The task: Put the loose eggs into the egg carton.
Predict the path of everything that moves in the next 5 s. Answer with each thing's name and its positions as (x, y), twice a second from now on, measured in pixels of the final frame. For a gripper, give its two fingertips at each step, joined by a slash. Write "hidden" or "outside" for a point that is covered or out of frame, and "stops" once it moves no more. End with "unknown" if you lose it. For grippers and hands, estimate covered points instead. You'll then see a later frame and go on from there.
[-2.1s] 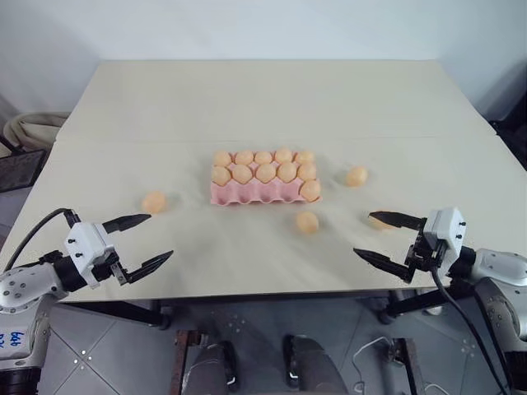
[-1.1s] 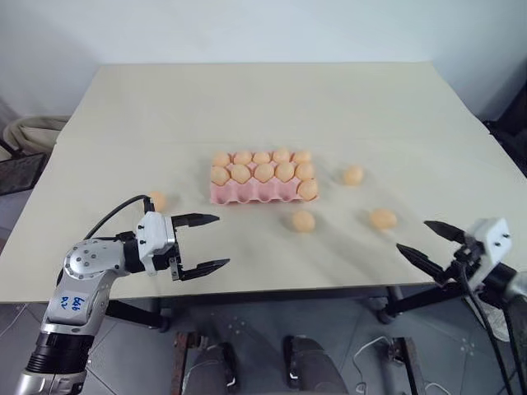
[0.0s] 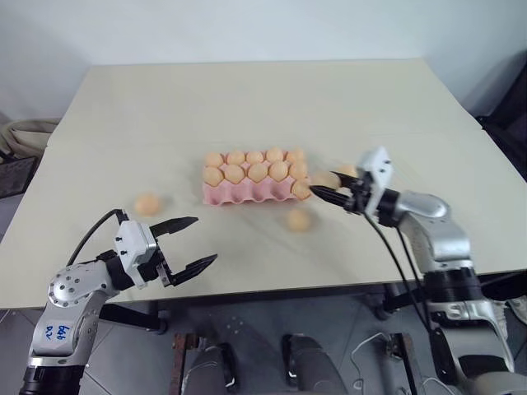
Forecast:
light brown egg: (326, 182) (284, 181) (286, 189) (288, 189) (285, 189) (287, 189) (283, 189) (282, 188) (282, 188) (285, 189) (287, 189)
light brown egg: (299, 221) (301, 221) (303, 222) (304, 223) (302, 222) (303, 223) (299, 225) (286, 217) (268, 197) (262, 189) (263, 189)
left gripper: (198, 218)/(217, 254) (195, 218)/(216, 252) (205, 211)/(223, 246) (206, 208)/(222, 243) (191, 213)/(208, 248) (185, 218)/(203, 253) (190, 215)/(209, 251) (190, 212)/(210, 248) (187, 215)/(209, 248) (192, 212)/(213, 246) (201, 205)/(220, 239)
right gripper: (330, 172)/(309, 187) (287, 165)/(269, 186) (358, 193)/(335, 218) (395, 214)/(372, 240) (349, 213)/(334, 244) (296, 213)/(284, 244) (292, 208)/(278, 233) (293, 207)/(278, 225) (273, 179)/(258, 202) (312, 176)/(290, 201) (384, 186)/(356, 206)

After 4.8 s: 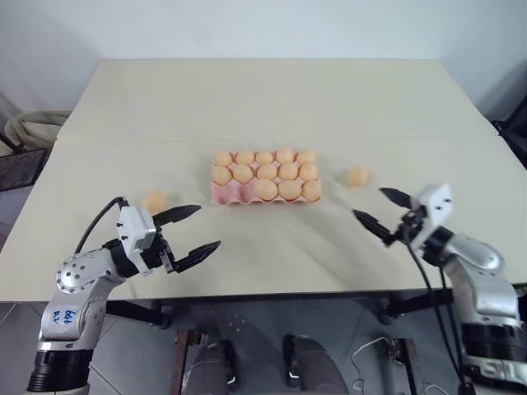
light brown egg: (289, 189) (284, 189) (282, 188) (282, 188) (280, 188) (274, 189) (271, 189) (269, 189) hidden hidden (275, 190)
light brown egg: (265, 189) (260, 189) (258, 189) (258, 189) (256, 189) (250, 189) (247, 189) (245, 189) (250, 189) (245, 189) (250, 190)
light brown egg: (357, 176) (351, 174) (342, 174) (327, 175) (320, 182) (313, 182) (291, 172) (266, 160) (215, 171) (223, 191) (229, 192)
light brown egg: (154, 202) (149, 204) (147, 204) (147, 205) (146, 205) (143, 206) (141, 207) (139, 207) (144, 206) (137, 207) (144, 206)
pink egg carton: (266, 179) (260, 179) (259, 179) (259, 179) (257, 179) (251, 179) (248, 179) (246, 179) (251, 179) (245, 179) (251, 179)
left gripper: (202, 207)/(221, 241) (200, 204)/(219, 237) (196, 203)/(216, 236) (192, 205)/(215, 238) (191, 206)/(215, 238) (190, 205)/(214, 238) (182, 204)/(207, 235) (171, 202)/(198, 232) (163, 201)/(192, 229) (163, 203)/(194, 230) (163, 205)/(191, 232)
right gripper: (380, 188)/(352, 210) (391, 183)/(362, 201) (375, 175)/(350, 190) (352, 172)/(335, 183) (339, 173)/(323, 191) (322, 172)/(307, 197) (299, 162)/(284, 187) (275, 149)/(259, 173) (224, 160)/(209, 183) (224, 165)/(211, 196) (323, 188)/(310, 221)

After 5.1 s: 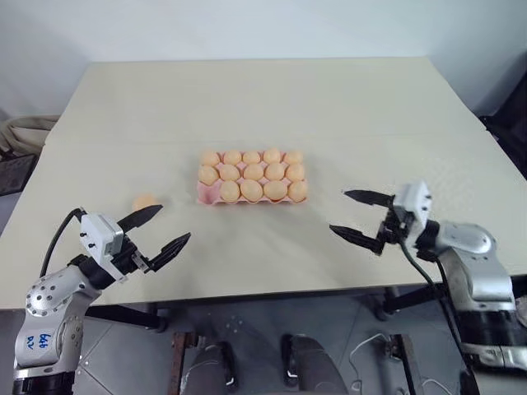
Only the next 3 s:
light brown egg: (275, 190) (275, 190) (281, 190) (282, 190) (283, 190) stops
light brown egg: (251, 190) (251, 190) (258, 190) (258, 190) (260, 189) stops
light brown egg: (230, 192) (231, 192) (236, 191) (236, 190) (239, 190) stops
light brown egg: (145, 206) (145, 205) (152, 203) (153, 203) (161, 197) (191, 193) (221, 189)
pink egg carton: (252, 179) (252, 179) (258, 179) (259, 179) (261, 179) stops
left gripper: (163, 206)/(191, 233) (95, 214)/(135, 230) (92, 230)/(132, 239) (124, 209)/(153, 216) (155, 188)/(177, 193) (177, 181)/(198, 195) (199, 173)/(219, 197)
right gripper: (343, 193)/(329, 226) (361, 216)/(348, 251) (352, 203)/(339, 239) (354, 202)/(338, 239) (355, 202)/(337, 237) (360, 204)/(340, 239) (365, 206)/(344, 240)

